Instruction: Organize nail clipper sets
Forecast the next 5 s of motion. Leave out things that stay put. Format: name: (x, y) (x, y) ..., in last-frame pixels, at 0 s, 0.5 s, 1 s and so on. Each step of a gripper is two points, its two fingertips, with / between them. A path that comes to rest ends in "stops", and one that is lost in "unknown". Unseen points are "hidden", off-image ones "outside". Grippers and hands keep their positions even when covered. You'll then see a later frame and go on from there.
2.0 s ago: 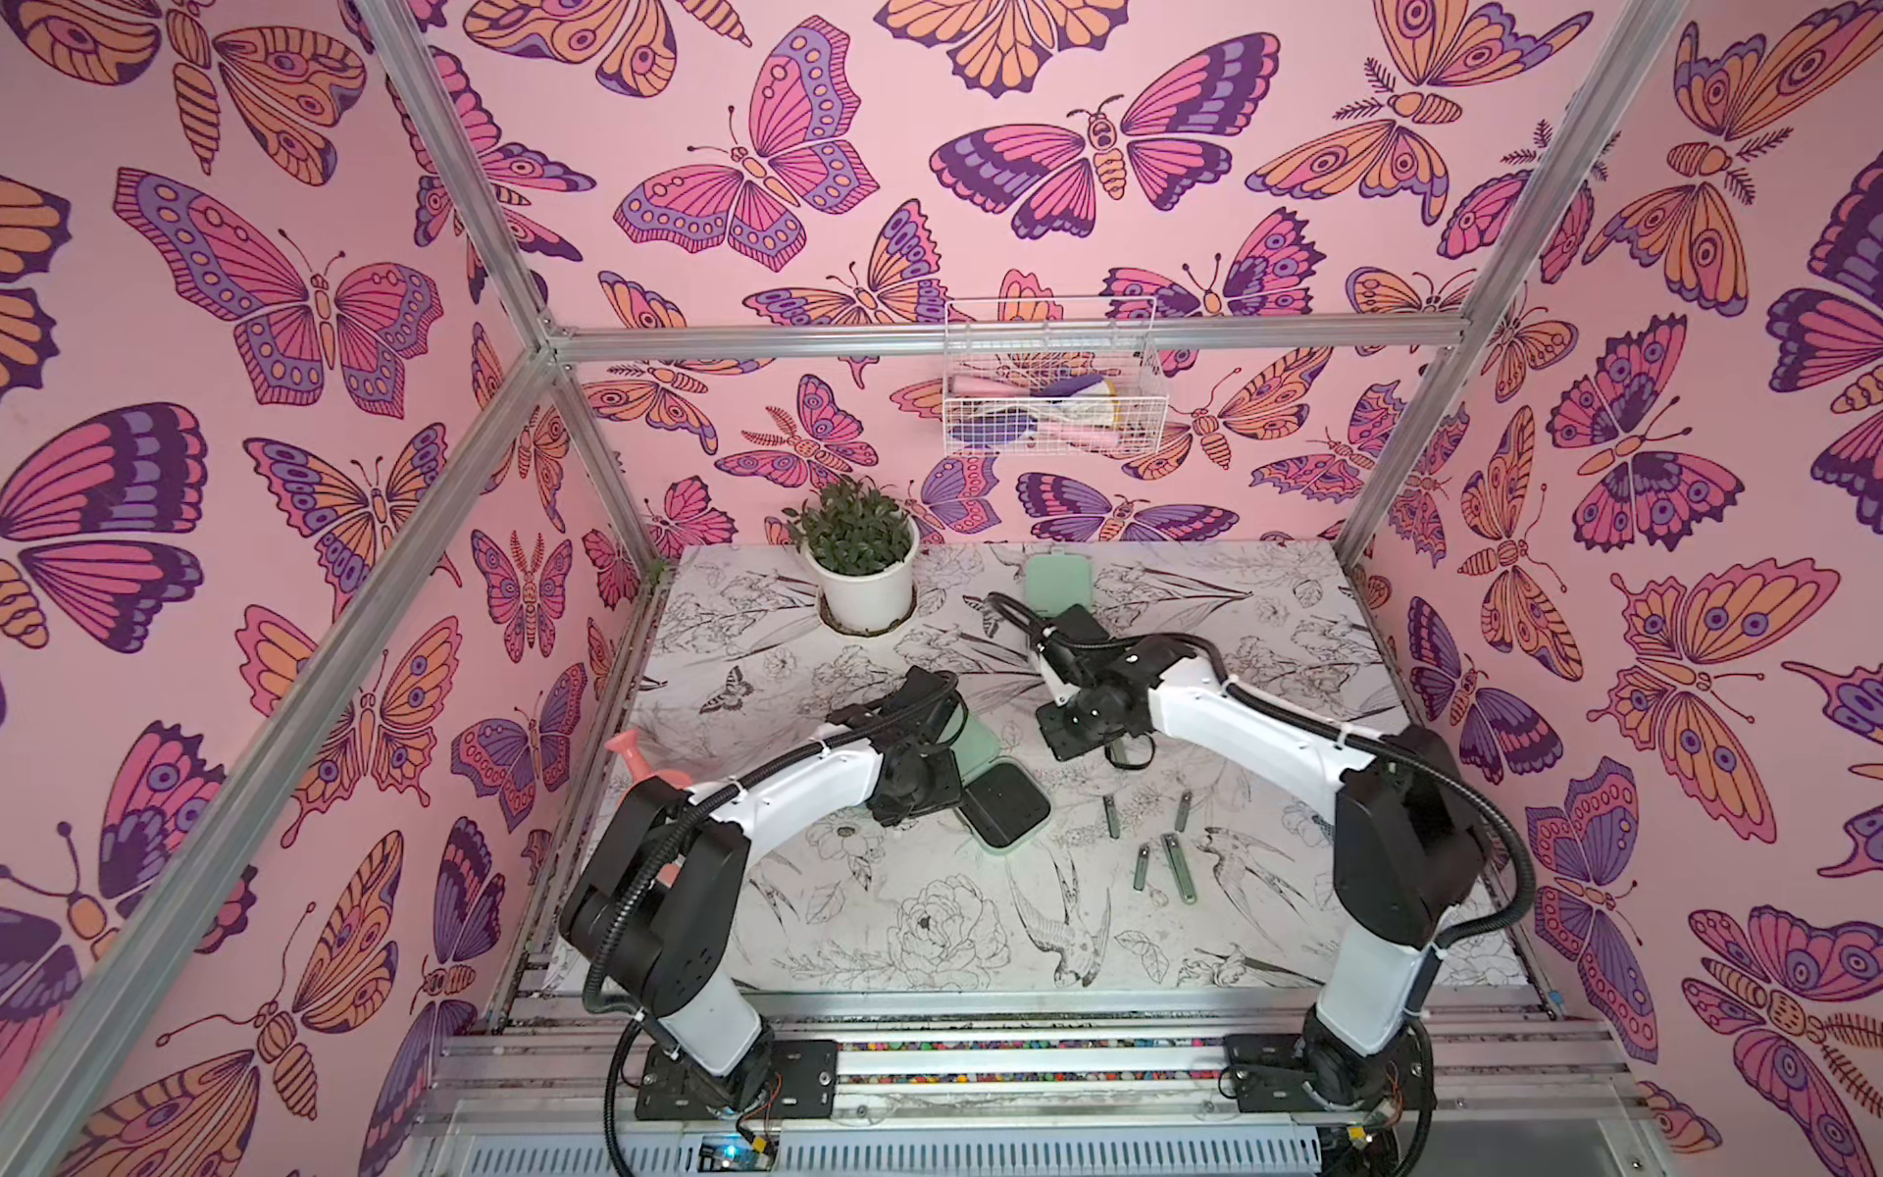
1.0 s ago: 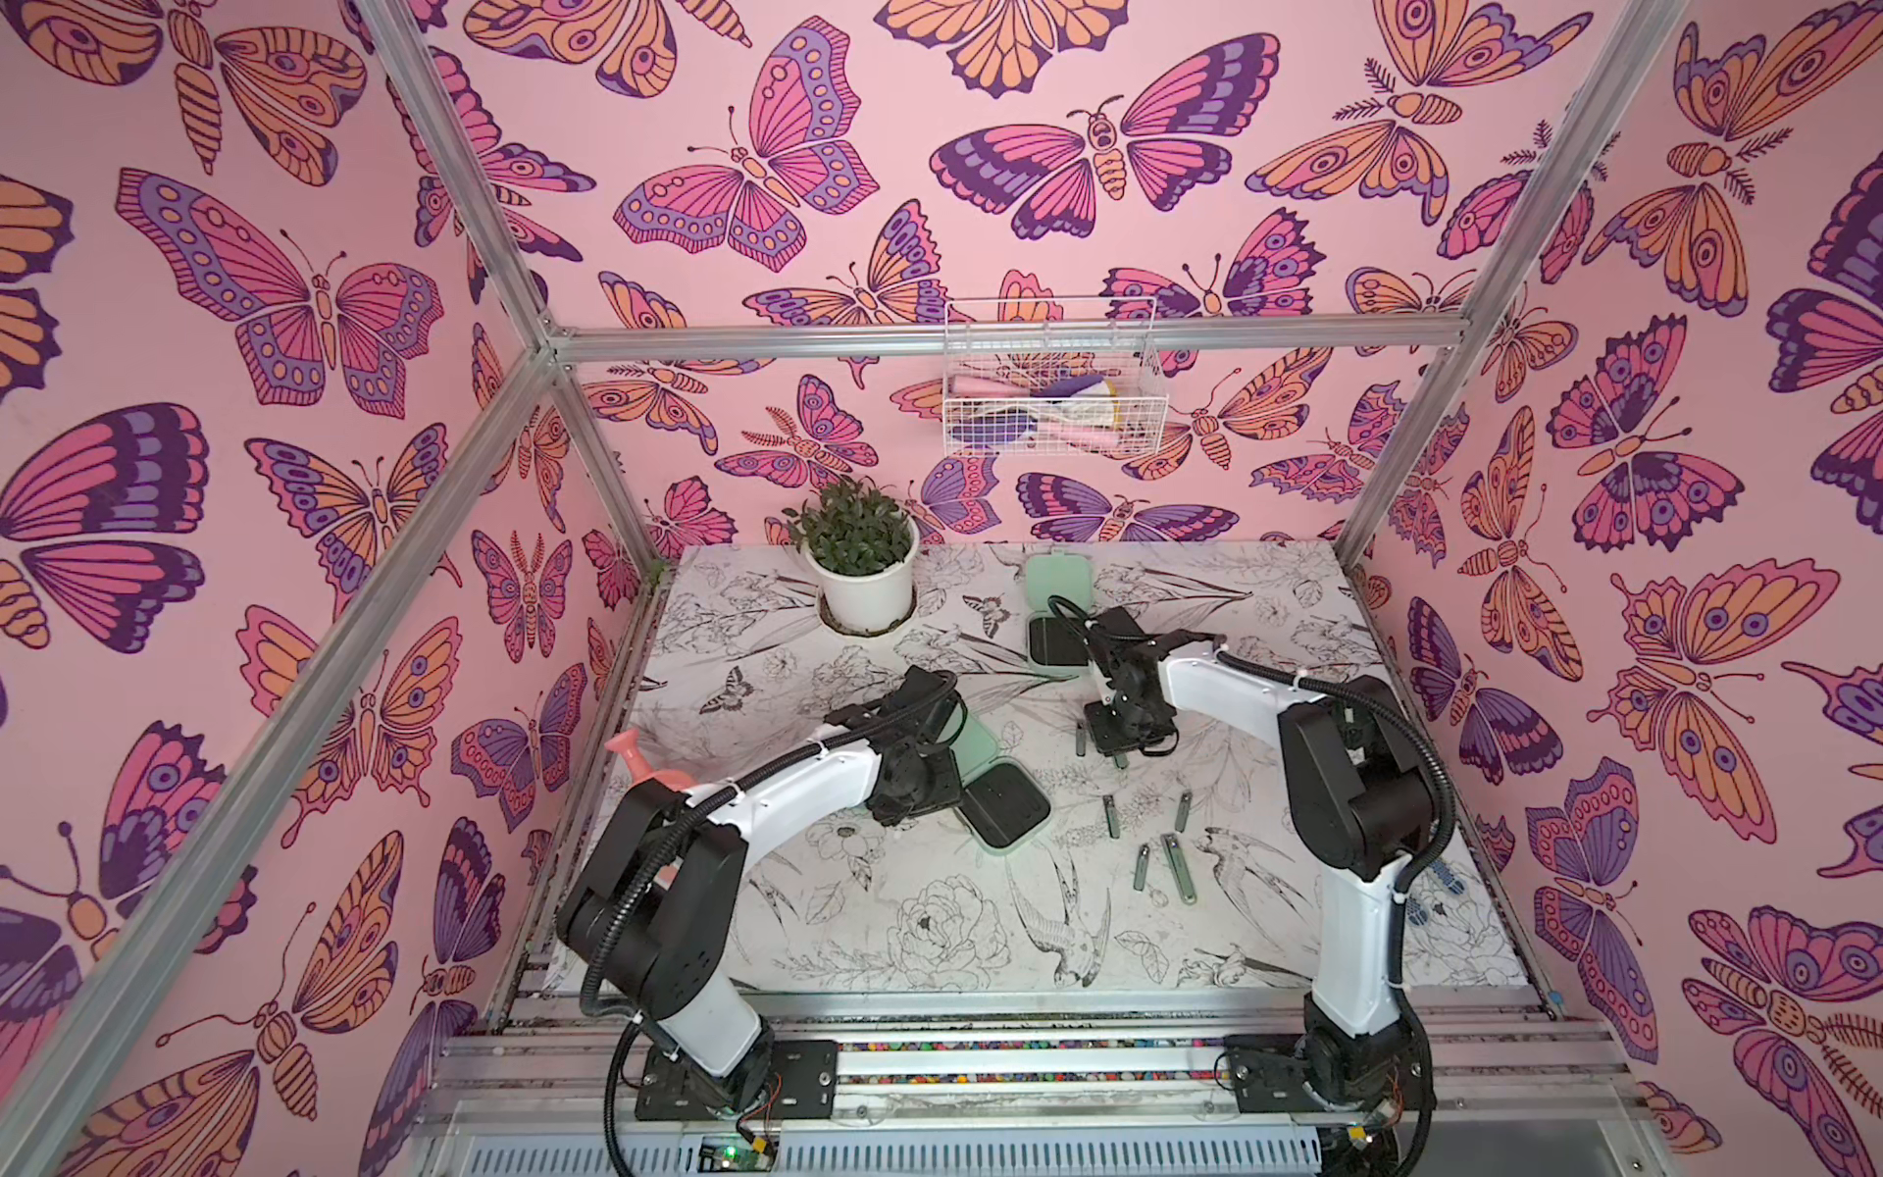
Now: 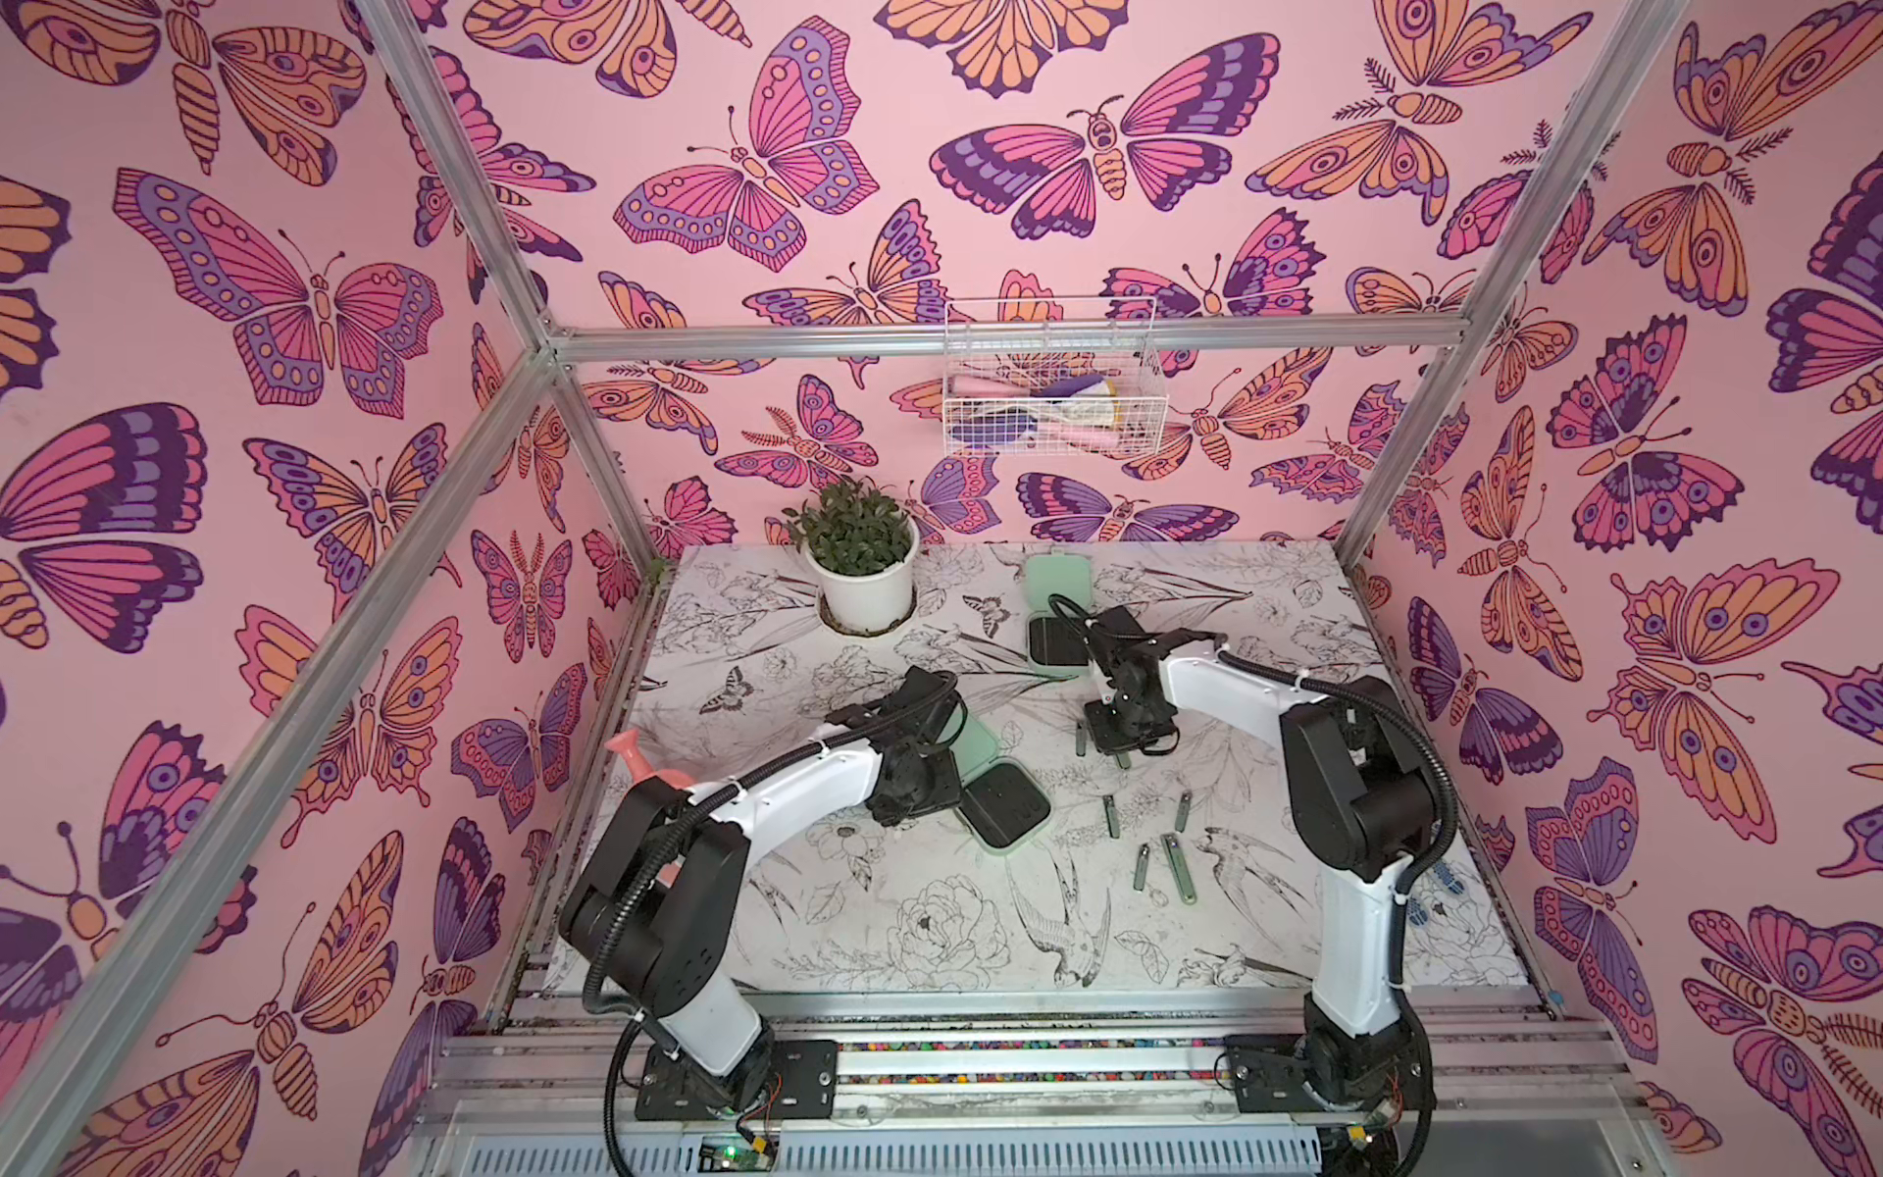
large green nail clipper: (1118, 756) (1079, 766) (1034, 789) (994, 809) stops
robot's left gripper: (911, 806)/(953, 794) (893, 796)/(934, 781) (879, 804)/(919, 787) (878, 803)/(918, 787) (876, 805)/(917, 788) (876, 805)/(916, 788) (877, 806)/(917, 789) (885, 799)/(925, 785) (881, 785)/(922, 772) stops
robot's right gripper: (1108, 745)/(1119, 743) (1032, 768)/(1042, 761) (999, 799)/(1009, 792) (992, 813)/(1002, 806) (992, 815)/(1002, 808) (992, 811)/(1001, 804) (991, 809)/(1000, 802) stops

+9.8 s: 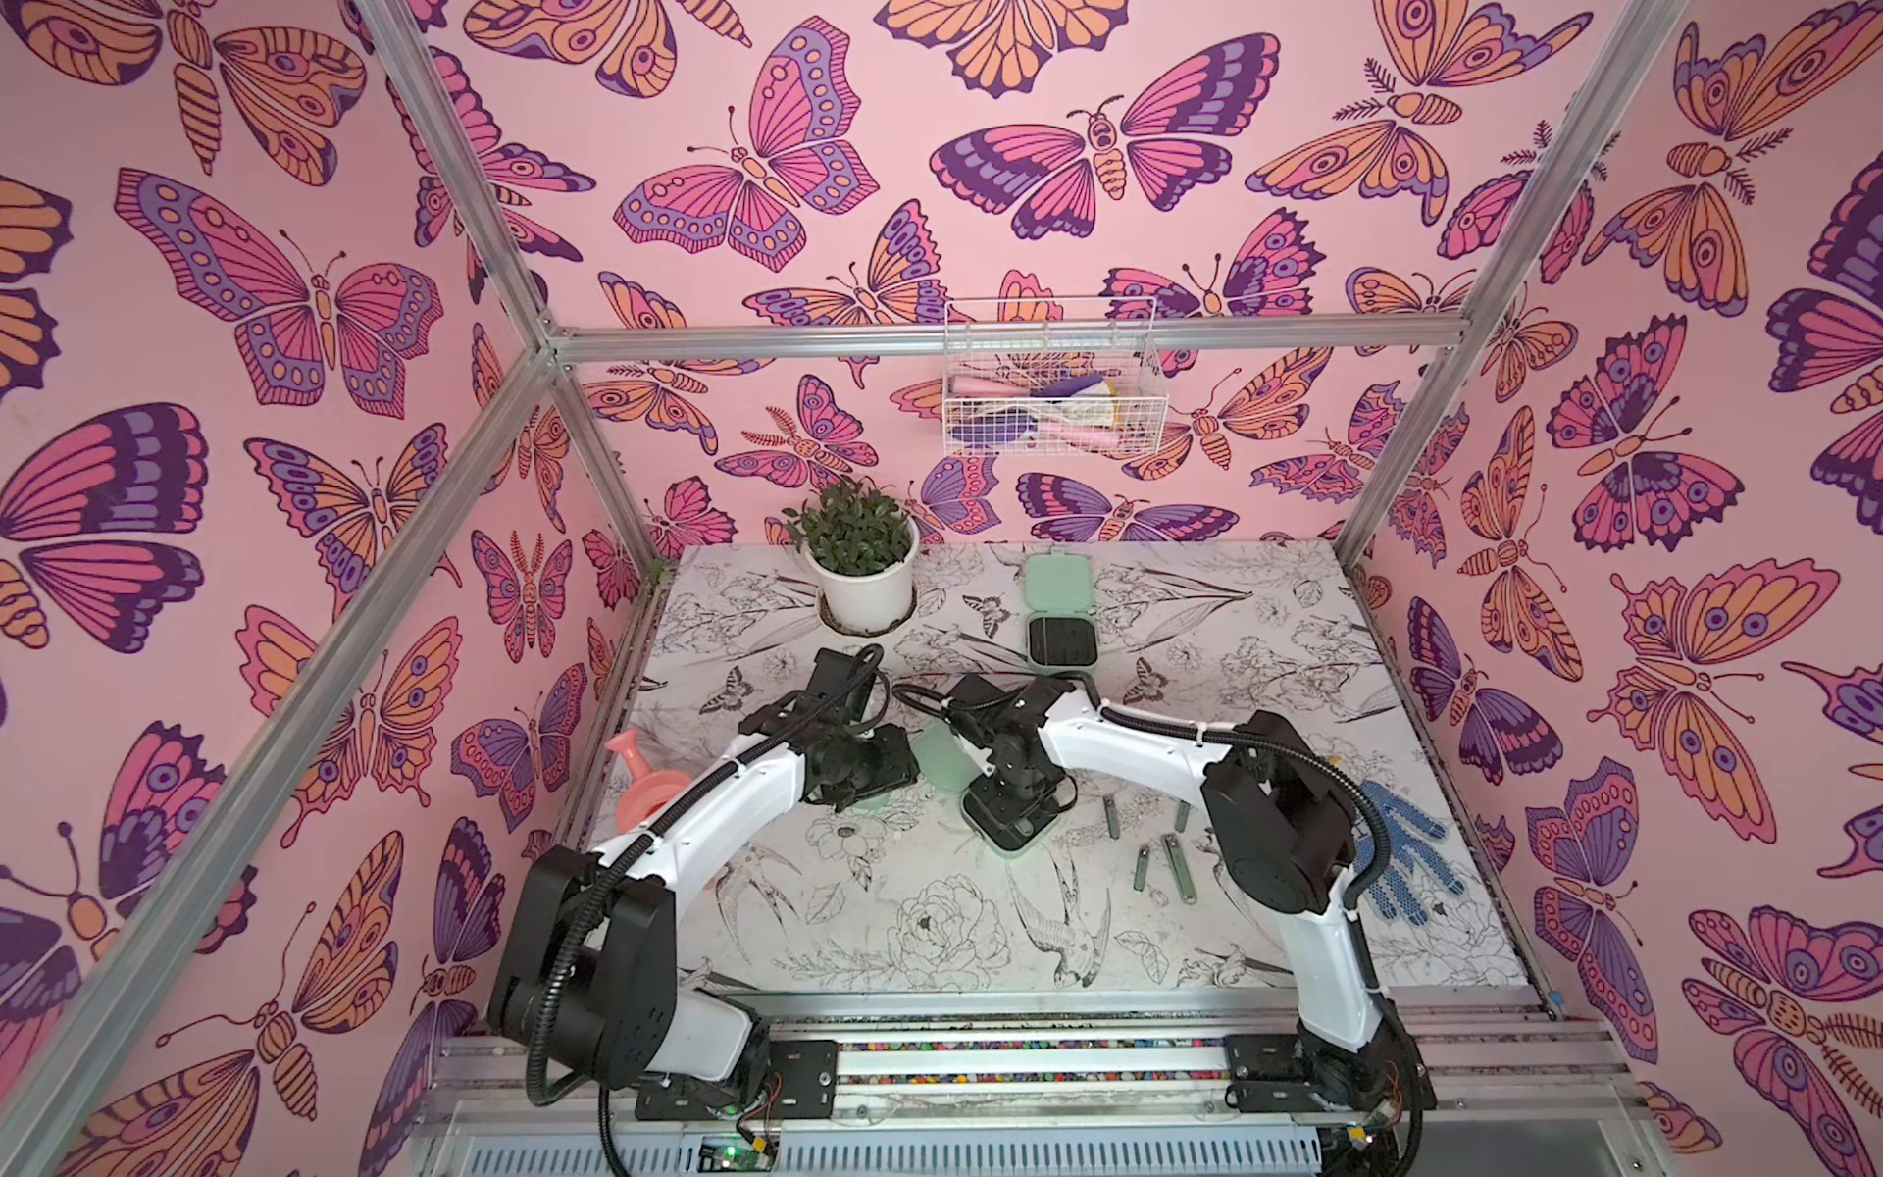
robot's right gripper: (1001, 816)/(1018, 802) (998, 817)/(1014, 805) (1003, 805)/(1003, 805) (990, 795)/(991, 795) (987, 805)/(988, 804) (991, 796)/(992, 795) (1079, 755)/(1094, 749) (1182, 804)/(1212, 807) (1167, 801)/(1190, 806) stops

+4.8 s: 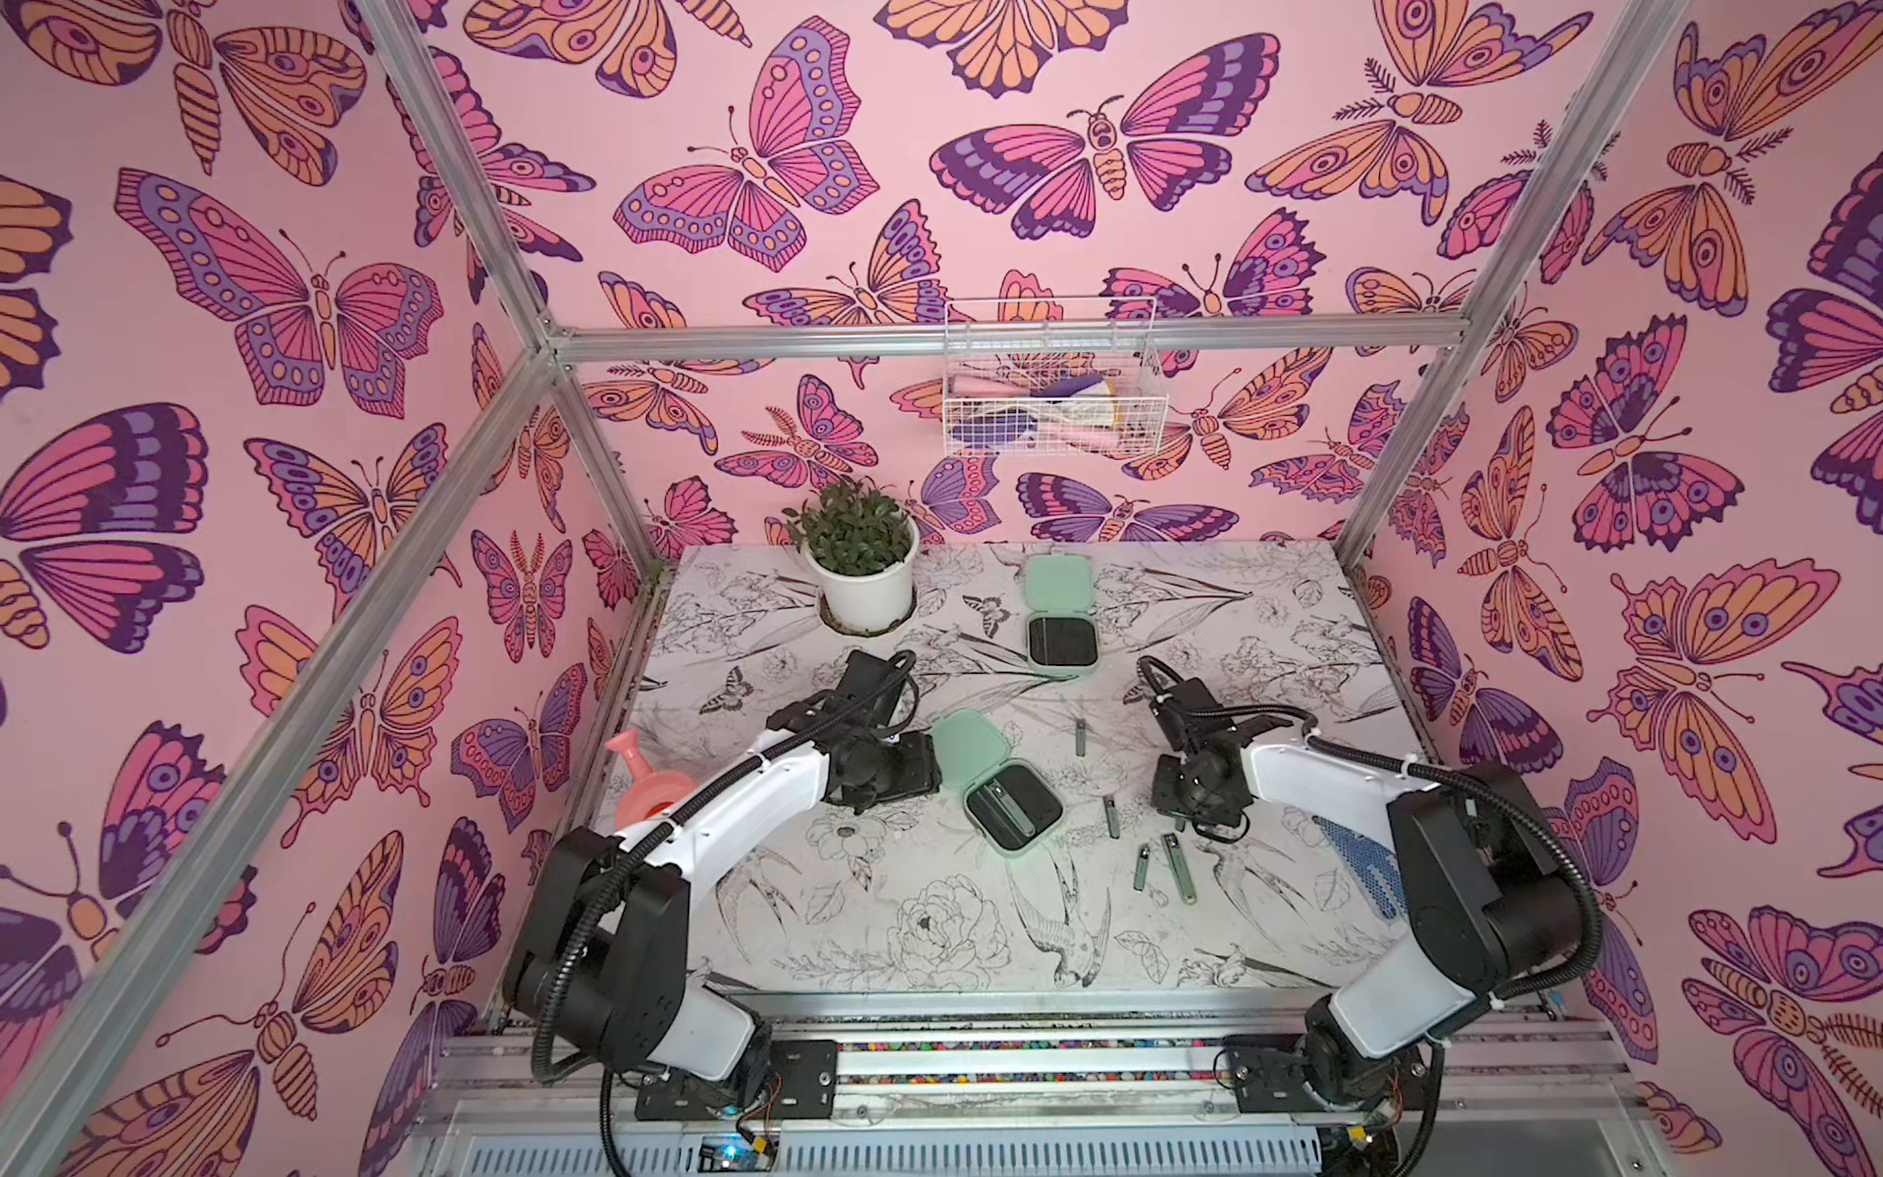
small green nail clipper: (1180, 812) (1115, 803) (1050, 794) (1038, 797) stops
robot's right gripper: (1176, 806)/(1186, 809) (1176, 811)/(1184, 812) (1065, 787)/(1071, 783) (1018, 792)/(1023, 788) stops

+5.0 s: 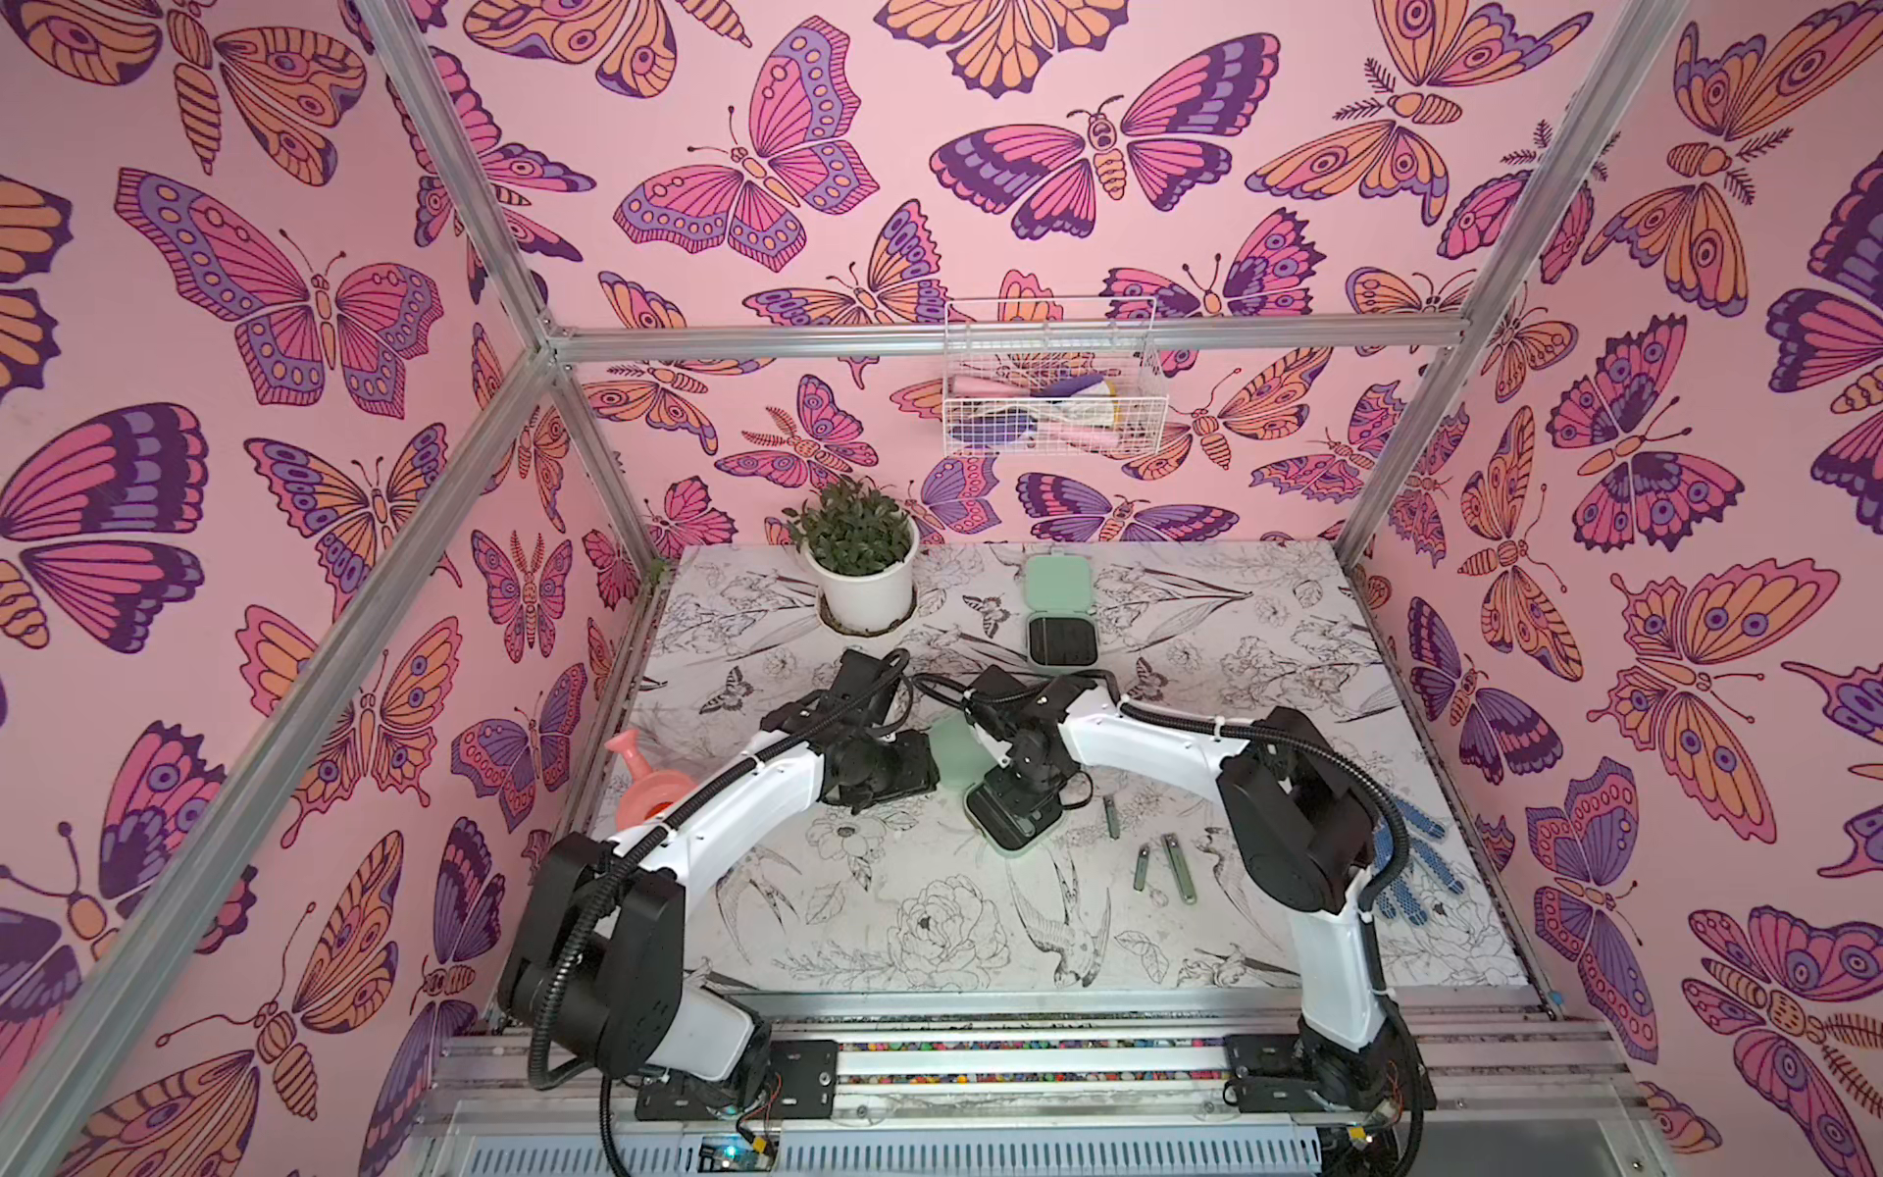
slim gray-green nail clipper: hidden hidden (1080, 736) (1080, 736) (1080, 736) (1080, 736) (1053, 759) (1042, 772) (1033, 784) stops
robot's right gripper: (1015, 802)/(1026, 794) (1028, 775)/(1039, 767) (1127, 770)/(1149, 765) (1079, 747)/(1106, 745) (1073, 737)/(1092, 737) (1080, 736)/(1087, 736) (1057, 748)/(1064, 746) (1031, 770)/(1036, 766) (1030, 786)/(1035, 782) stops

